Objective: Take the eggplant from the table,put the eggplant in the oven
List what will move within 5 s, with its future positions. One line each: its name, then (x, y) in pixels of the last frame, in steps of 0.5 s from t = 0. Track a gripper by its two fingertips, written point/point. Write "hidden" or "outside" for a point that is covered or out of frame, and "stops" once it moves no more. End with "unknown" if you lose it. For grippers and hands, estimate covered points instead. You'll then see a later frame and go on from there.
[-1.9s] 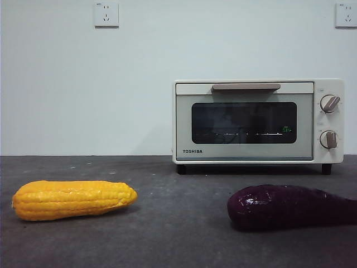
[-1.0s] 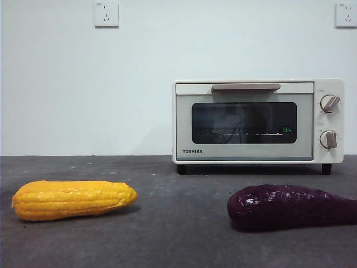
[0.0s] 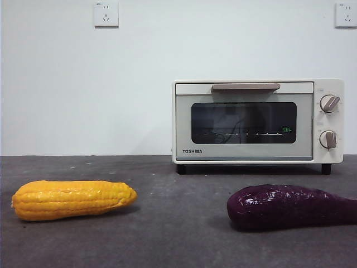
left gripper: outside outside outside outside (200, 13)/(199, 12) (216, 45)/(214, 44) (228, 64)/(226, 63) (233, 73)/(232, 72) (237, 81)/(235, 80) (241, 83)/(240, 82) (259, 85)/(257, 84)

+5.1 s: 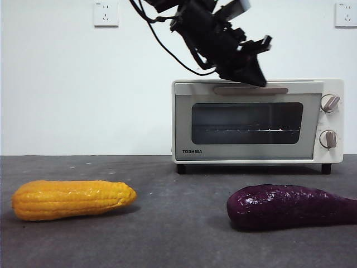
purple eggplant: (298, 208) (298, 208) (298, 208) (298, 208) (298, 208) (298, 208) (298, 208) (298, 208) (298, 208) (293, 200) (250, 133)
toaster oven door: (247, 121) (255, 139) (257, 160) (257, 164) stops
left gripper: (265, 86)/(263, 85) (310, 104)/(308, 103) (284, 77)/(282, 75) outside outside outside outside outside outside outside outside
right gripper: outside outside outside outside (343, 31)/(356, 40) (329, 111)/(348, 117) (303, 169)/(320, 168) (255, 211)/(269, 203) (249, 218)/(264, 208) (241, 211)/(259, 200) (189, 119)/(221, 115)

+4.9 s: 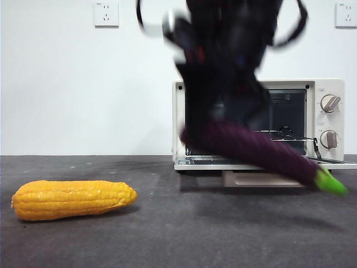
purple eggplant: (258, 153) (218, 56) (239, 62) (241, 85) (243, 85) (249, 98) (277, 93) (297, 96) (294, 108) (280, 98) (269, 94)
right gripper: (192, 142)/(224, 135) (174, 28)/(210, 38) (197, 46)/(223, 49) (203, 67)/(226, 67) (219, 58)/(245, 71) (240, 65)/(260, 88) (287, 62)/(294, 90) (317, 67)/(314, 95) (318, 81)/(314, 107) (305, 74)/(299, 101) (290, 74)/(285, 99)

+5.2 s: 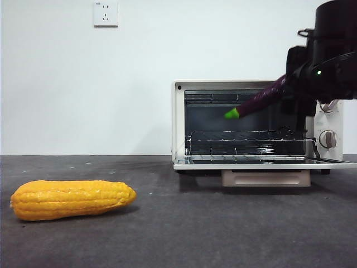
purple eggplant: (265, 98) (258, 111) (249, 115) (235, 120) (230, 131) stops
right gripper: (286, 78)/(281, 103) (275, 91)/(273, 115) (266, 94)/(264, 117) (249, 93)/(249, 117) (246, 79)/(250, 109) (259, 8)/(270, 39) outside outside outside outside outside

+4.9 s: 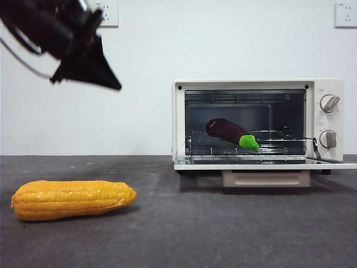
purple eggplant: (230, 132) (230, 132) (230, 132) (230, 132) (230, 131) (229, 127) (225, 121) (223, 118) (222, 122) (220, 126) (220, 126)
toaster oven door: (257, 164) (257, 164) (257, 164) (257, 164) (258, 160) (258, 152) (255, 138) (252, 128) (248, 124) (244, 121) (244, 121)
left gripper: (120, 89)/(120, 87) (139, 146)/(140, 144) (162, 176)/(163, 174) (179, 182)/(180, 179) (183, 177)/(183, 174) (186, 167)/(185, 165) (189, 147)/(189, 145) (193, 129)/(193, 127) (193, 109)/(192, 107) (192, 92)/(192, 89) (192, 71)/(192, 69)

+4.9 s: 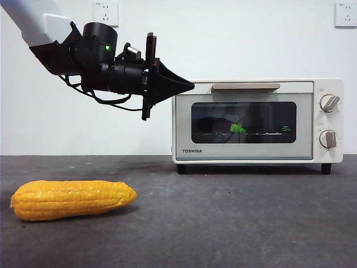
left gripper: (194, 87)/(194, 85) (187, 31)/(187, 30) (159, 0)/(158, 0) outside outside outside outside outside outside outside outside

